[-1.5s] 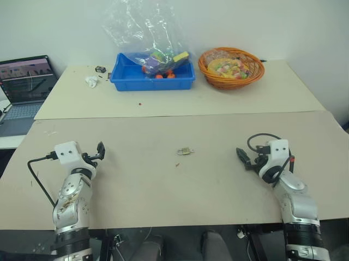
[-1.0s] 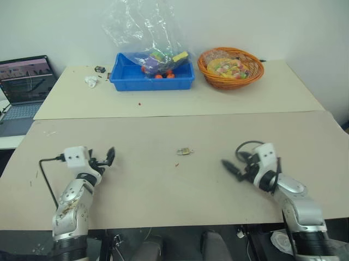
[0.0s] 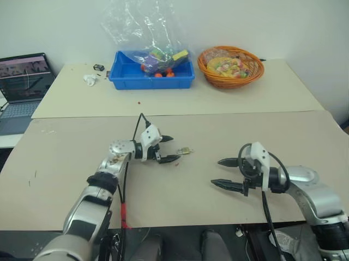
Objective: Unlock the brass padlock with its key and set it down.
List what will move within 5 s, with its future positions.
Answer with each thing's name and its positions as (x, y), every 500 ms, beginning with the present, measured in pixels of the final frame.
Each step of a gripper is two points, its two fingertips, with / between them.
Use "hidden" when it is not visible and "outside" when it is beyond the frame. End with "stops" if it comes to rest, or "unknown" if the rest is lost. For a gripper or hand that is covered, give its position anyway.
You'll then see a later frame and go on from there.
brass padlock: (184, 151) (184, 150) (184, 150) (183, 148) (171, 142) (173, 146) (173, 149) (173, 150) (173, 151) (172, 151) (170, 153)
small silver key: (191, 151) (192, 150) (192, 149) (191, 148) (182, 140) (183, 144) (183, 148) (183, 149) (182, 150) (181, 150) (179, 151)
left gripper: (181, 156)/(174, 139) (184, 154)/(179, 141) (188, 153)/(184, 143) (189, 151)/(187, 145) (178, 145)/(177, 136) (180, 149)/(179, 140) (180, 152)/(179, 143) (180, 153)/(180, 145) (180, 154)/(179, 145) (179, 154)/(177, 145) (177, 156)/(175, 147)
right gripper: (210, 181)/(218, 163) (212, 178)/(220, 160) (213, 174)/(223, 157) (213, 170)/(224, 153) (201, 143)/(215, 132) (189, 148)/(202, 137) (183, 154)/(195, 144) (181, 154)/(189, 147) (182, 148)/(184, 147) (181, 149)/(183, 147) (179, 150)/(180, 149)

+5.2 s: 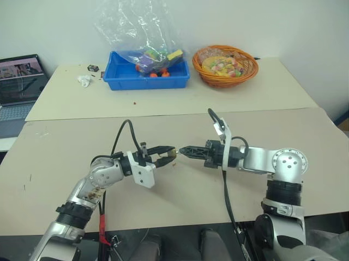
brass padlock: (170, 153) (170, 151) (171, 148) (172, 147) (171, 148) (171, 148) (171, 149) (170, 149) (172, 149) (179, 147) (181, 149)
small silver key: (179, 152) (180, 149) (181, 146) (182, 145) hidden hidden hidden hidden hidden hidden hidden
left gripper: (176, 156)/(175, 147) (177, 154)/(176, 145) (178, 152)/(177, 142) (179, 151)/(178, 141) (179, 152)/(179, 142) (179, 152)/(178, 142) (180, 153)/(178, 142) (180, 156)/(177, 138) (179, 161)/(174, 138) (173, 165)/(169, 151) (170, 163)/(166, 157)
right gripper: (179, 151)/(180, 150) (176, 150)/(177, 149) (172, 150)/(175, 149) (171, 150)/(174, 149) (172, 149)/(174, 147) (172, 148)/(174, 147) (172, 149)/(174, 148) (172, 150)/(174, 149) (174, 150)/(176, 149) (180, 148)/(182, 146) (183, 150)/(185, 149)

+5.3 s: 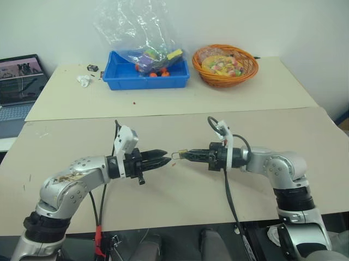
brass padlock: (181, 154) (179, 152) (177, 149) (176, 146) (178, 151) (179, 155) (177, 155) (174, 151) (176, 148) (188, 158) (186, 159)
left gripper: (171, 159)/(167, 153) (172, 157)/(169, 152) (173, 154)/(171, 151) (173, 154)/(172, 152) (173, 153)/(172, 151) (173, 152)/(172, 150) (173, 151)/(171, 150) (172, 150)/(171, 148) (169, 151)/(167, 150) (163, 157)/(161, 156) (165, 162)/(164, 160)
right gripper: (182, 156)/(183, 154) (180, 153)/(182, 152) (178, 150)/(181, 149) (178, 147)/(180, 145) (180, 151)/(182, 149) (181, 156)/(184, 154) (180, 155)/(182, 153) (176, 150)/(178, 148) (177, 146)/(180, 145) (187, 156)/(188, 155) (188, 156)/(190, 155)

